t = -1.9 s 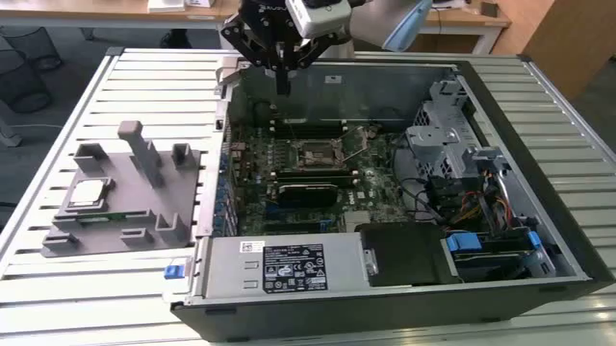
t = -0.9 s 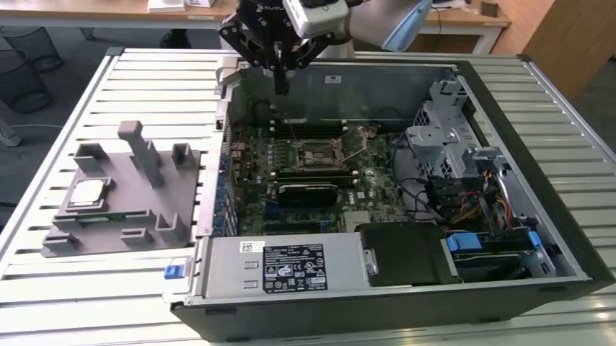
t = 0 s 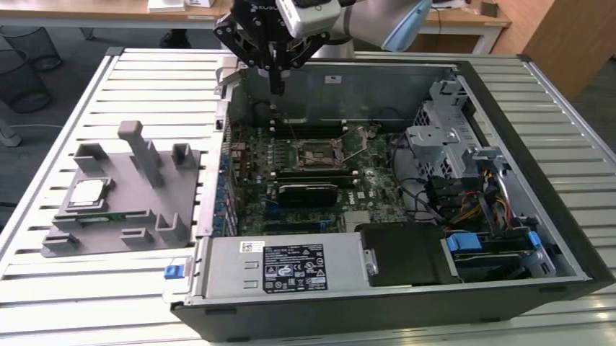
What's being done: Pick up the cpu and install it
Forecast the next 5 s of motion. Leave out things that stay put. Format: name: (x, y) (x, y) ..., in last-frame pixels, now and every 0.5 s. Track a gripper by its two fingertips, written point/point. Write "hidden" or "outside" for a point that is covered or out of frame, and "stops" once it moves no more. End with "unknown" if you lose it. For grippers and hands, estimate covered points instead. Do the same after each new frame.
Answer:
gripper: (278, 98)/(278, 98) (275, 98)/(274, 98) (272, 98)/(271, 98) (269, 98)/(268, 98) (266, 98)/(266, 98) (264, 98)/(263, 98) (261, 98)/(261, 98) (259, 99)/(259, 99) (256, 99)/(256, 99) (253, 99)/(253, 99) (251, 99)/(251, 99)

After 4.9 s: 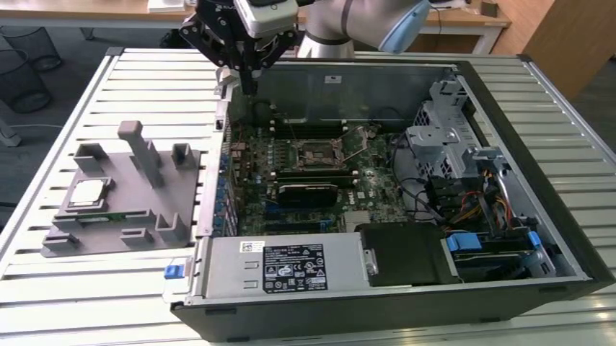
gripper: (251, 99)/(251, 99) (249, 99)/(249, 99) (247, 99)/(247, 99) (245, 99)/(245, 99) (244, 99)/(243, 99) (241, 99)/(241, 99) (239, 99)/(239, 99) (237, 99)/(237, 99) (236, 99)/(235, 99) stops

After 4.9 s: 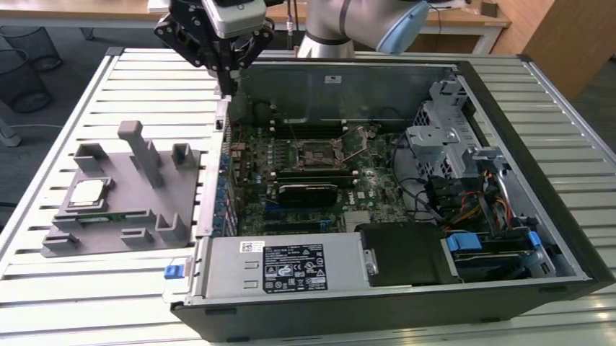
gripper: (232, 99)/(232, 99) (231, 99)/(230, 99) (229, 99)/(228, 99) (227, 99)/(226, 99) (224, 99)/(224, 99) (222, 99)/(222, 99) (220, 99)/(220, 99) (218, 100)/(218, 99) (216, 100)/(216, 100) stops

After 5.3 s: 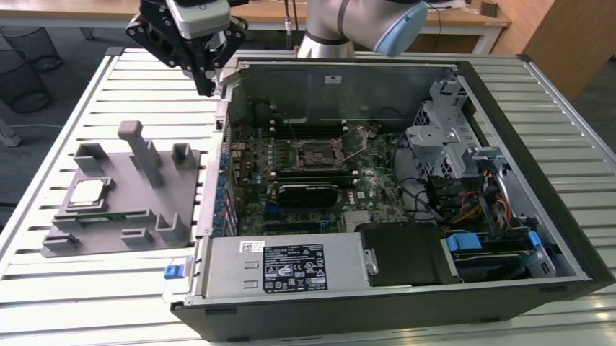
gripper: (210, 100)/(209, 100) (208, 100)/(207, 100) (205, 100)/(205, 100) (203, 100)/(202, 100) (200, 100)/(200, 100) (198, 100)/(198, 100) (196, 100)/(196, 100) (194, 100)/(193, 100) (191, 100)/(191, 100) stops

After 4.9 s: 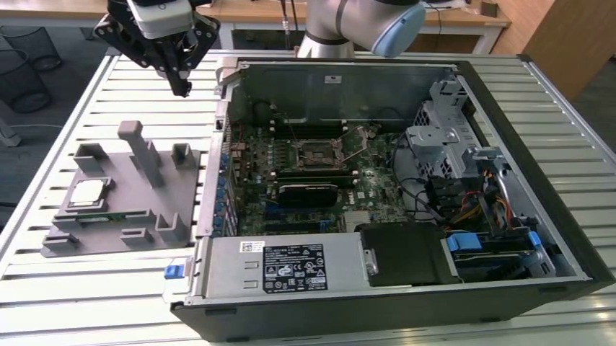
gripper: (187, 100)/(187, 100) (185, 100)/(184, 100) (182, 100)/(182, 100) (180, 100)/(179, 100) (177, 100)/(177, 100) (175, 100)/(174, 100) (172, 100)/(172, 100) (169, 100)/(169, 100) (166, 100)/(166, 100) (164, 100)/(163, 100) (161, 101)/(160, 100)

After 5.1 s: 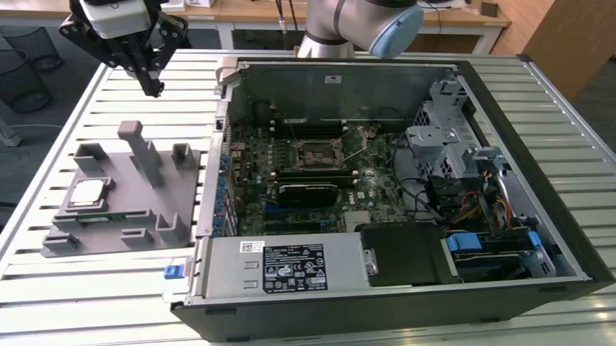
gripper: (160, 101)/(160, 100) (157, 101)/(157, 101) (154, 101)/(154, 101) (151, 101)/(151, 101) (148, 101)/(148, 101) (145, 101)/(145, 101) (142, 101)/(141, 101) (138, 101)/(138, 101) (135, 101)/(135, 101) (132, 101)/(131, 101) (129, 101)/(128, 101)

